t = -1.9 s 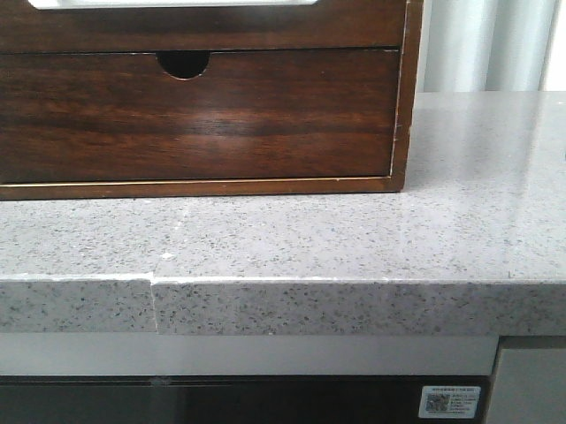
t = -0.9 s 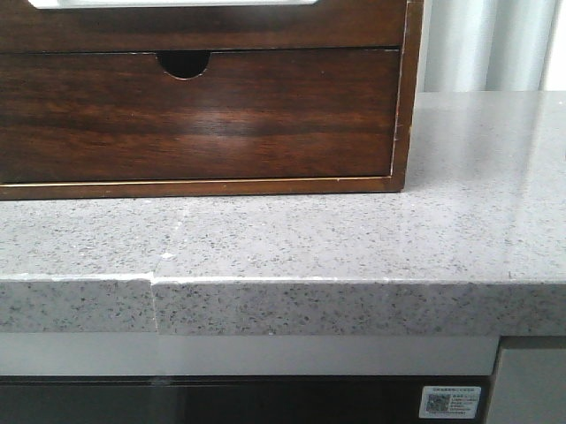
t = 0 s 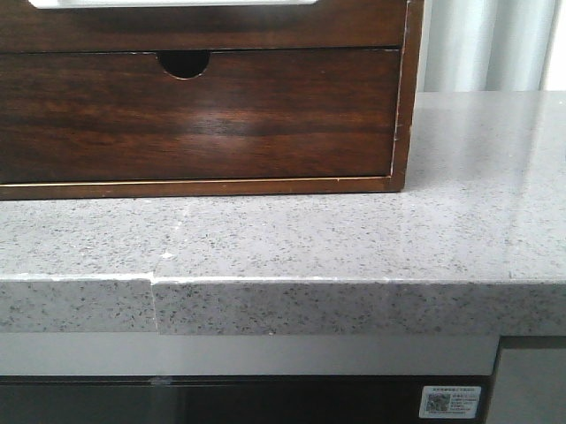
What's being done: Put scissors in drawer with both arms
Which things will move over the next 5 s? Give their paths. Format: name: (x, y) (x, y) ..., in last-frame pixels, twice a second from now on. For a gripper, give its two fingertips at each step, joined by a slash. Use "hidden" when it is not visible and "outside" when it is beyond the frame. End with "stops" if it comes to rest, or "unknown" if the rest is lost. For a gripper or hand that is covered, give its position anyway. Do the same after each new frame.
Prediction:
dark wooden drawer with white handle: (202, 25) (202, 25) (202, 25) (202, 25) (202, 25) (202, 25) (202, 25) (202, 25) (202, 24) (203, 24) (216, 29)
left gripper: outside outside outside outside outside outside (58, 41)/(44, 0) (81, 32)/(68, 0) (101, 18)/(91, 0) (109, 3)/(104, 0) outside

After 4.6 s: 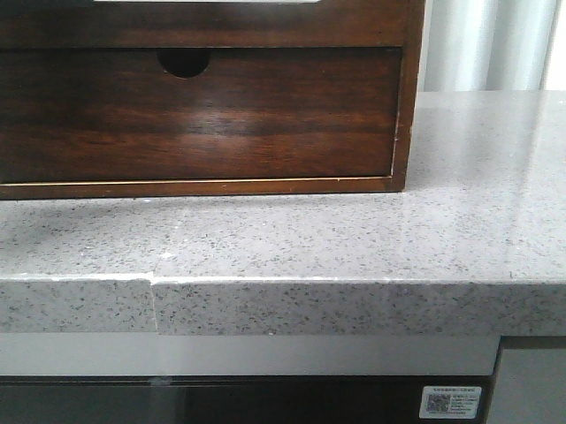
dark wooden drawer with white handle: (203, 24) (219, 30) (234, 37) (242, 44) stops

